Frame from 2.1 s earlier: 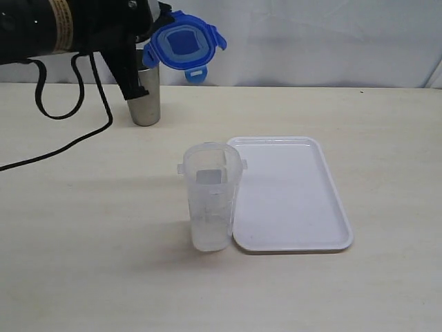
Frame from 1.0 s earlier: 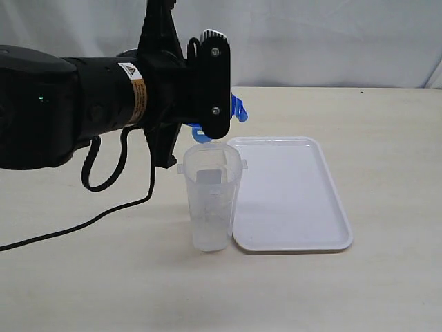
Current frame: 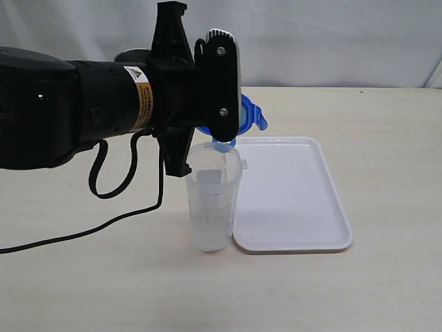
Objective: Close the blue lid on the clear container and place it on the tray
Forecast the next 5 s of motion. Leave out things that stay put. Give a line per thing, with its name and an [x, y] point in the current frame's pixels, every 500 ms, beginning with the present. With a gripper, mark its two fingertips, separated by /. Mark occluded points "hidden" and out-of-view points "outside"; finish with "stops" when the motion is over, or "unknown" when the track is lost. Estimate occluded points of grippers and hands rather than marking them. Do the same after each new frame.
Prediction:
blue lid: [224, 115] [224, 116] [223, 118] [223, 122] [218, 130] [211, 127] [208, 114] [212, 112] [214, 119] [215, 125] [215, 132]
robot's left gripper: [220, 90]/[220, 93] [222, 91]/[222, 94] [223, 93]/[223, 96] [227, 98]/[227, 101] [219, 102]/[219, 105] [211, 110]/[211, 113] [204, 93]/[204, 95] [212, 95]/[212, 98] [220, 104]/[220, 107] [212, 117]/[212, 120] [211, 123]/[211, 126]

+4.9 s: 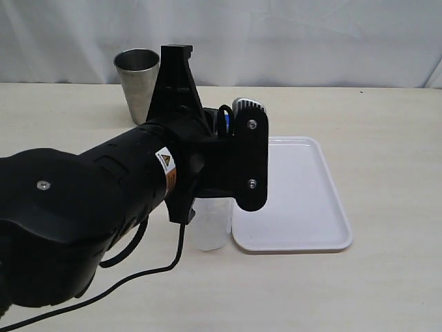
blue lid: [215, 130] [214, 142] [210, 150] [208, 153] [212, 157] [211, 158] [212, 161] stops
robot's left gripper: [211, 120]/[211, 123] [205, 144]/[205, 147] [208, 156]/[208, 159] [203, 182]/[203, 184] [210, 188]/[210, 191] [209, 191]/[209, 194] [211, 193]/[211, 196] [211, 184]/[211, 206] [208, 174]/[209, 223] [197, 171]/[201, 222] [175, 119]/[177, 123]

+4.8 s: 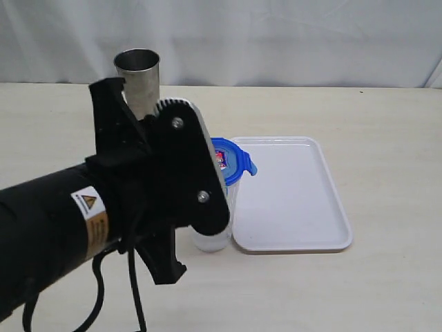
robot's left gripper: [182, 138]/[196, 183] [167, 92]/[167, 92] [122, 114]/[122, 114] [142, 132]/[142, 132] [148, 127]/[148, 127] [150, 132]/[150, 132] [156, 158]/[156, 158] [169, 161]/[169, 161] [174, 161]/[174, 161] [174, 168]/[174, 168] [143, 169]/[143, 169]
robot's right gripper: outside outside outside outside outside outside [306, 120]/[308, 119] [260, 150]/[261, 148] [254, 155]/[256, 154] [254, 155]/[256, 153] [269, 146]/[271, 145]

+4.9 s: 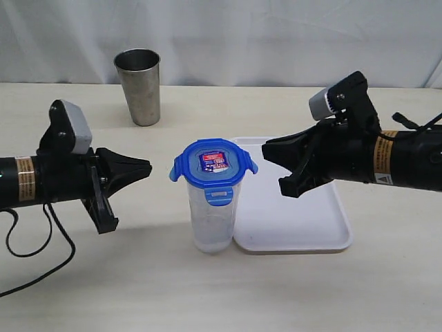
blue lid: [214, 163] [214, 163] [214, 163] [214, 162] [214, 161] [214, 161] [214, 161] [214, 161] [214, 157] [211, 150] [211, 150]
clear plastic container: [213, 199] [213, 199] [213, 199] [213, 198] [213, 198] [213, 198] [213, 198] [213, 197] [212, 192] [211, 186] [211, 186]
robot's left gripper: [152, 168]/[152, 168] [170, 196]/[172, 202] [185, 181]/[201, 237] [195, 172]/[212, 227] [220, 178]/[232, 235] [223, 177]/[235, 234] [224, 174]/[236, 231] [222, 170]/[236, 224] [226, 178]/[236, 216] [221, 171]/[234, 206] [221, 171]/[234, 206]
robot's right gripper: [262, 152]/[264, 150] [282, 136]/[285, 134] [285, 137]/[287, 136] [286, 143]/[288, 142] [286, 143]/[288, 142] [286, 143]/[288, 142] [289, 147]/[300, 142] [290, 147]/[300, 142] [288, 148]/[299, 144] [263, 80]/[285, 78] [325, 43]/[354, 40]

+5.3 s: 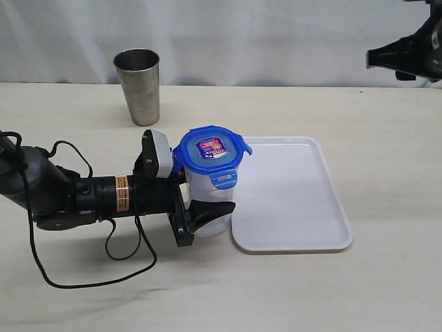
blue lid: [211, 149] [211, 149] [211, 149] [211, 149] [208, 148] [207, 149] [209, 148] [210, 147] [210, 148] [207, 144] [200, 136]
clear plastic container: [211, 185] [211, 185] [211, 185] [210, 185] [209, 185] [209, 185] [209, 185] [210, 185] [210, 185] [207, 180] [200, 172]
robot's left gripper: [220, 171]/[234, 206] [220, 171]/[234, 205] [220, 171]/[234, 205] [220, 171]/[234, 205] [220, 171]/[234, 206] [221, 171]/[234, 206] [220, 171]/[233, 206] [220, 171]/[233, 206] [220, 171]/[233, 205] [218, 168]/[232, 201] [210, 162]/[226, 192]
robot's right gripper: [397, 74]/[430, 71] [259, 102]/[281, 105] [244, 127]/[266, 130] [228, 141]/[244, 145] [218, 150]/[231, 155] [217, 148]/[234, 153] [227, 122]/[250, 120] [218, 142]/[225, 118] [220, 188]/[218, 158] [220, 184]/[218, 155] [211, 183]/[208, 155]

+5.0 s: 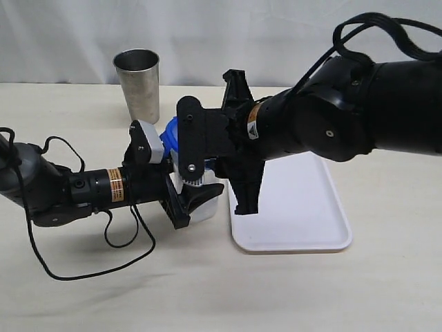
blue lid: [200, 136] [206, 159] [212, 183] [218, 201] [217, 201] [217, 201] [215, 205] [217, 218] [222, 172] [213, 154] [238, 160]
clear plastic container: [200, 172] [205, 181] [210, 191] [214, 198] [214, 198] [213, 198] [212, 201] [213, 207] [214, 182] [207, 174] [211, 176]
robot's left gripper: [210, 162]/[226, 192] [216, 160]/[229, 197] [226, 169]/[232, 213] [229, 171]/[229, 216] [228, 172]/[229, 216] [229, 174]/[230, 219] [230, 176]/[231, 221] [229, 178]/[229, 225] [223, 167]/[232, 208] [216, 161]/[227, 199] [216, 168]/[225, 207]
robot's right gripper: [211, 183]/[208, 155] [203, 191]/[202, 153] [218, 157]/[234, 118] [196, 192]/[206, 160] [208, 177]/[211, 148] [212, 188]/[214, 162] [213, 196]/[216, 172] [216, 215]/[218, 195] [228, 137]/[236, 118] [222, 145]/[224, 142] [256, 157]/[258, 154]

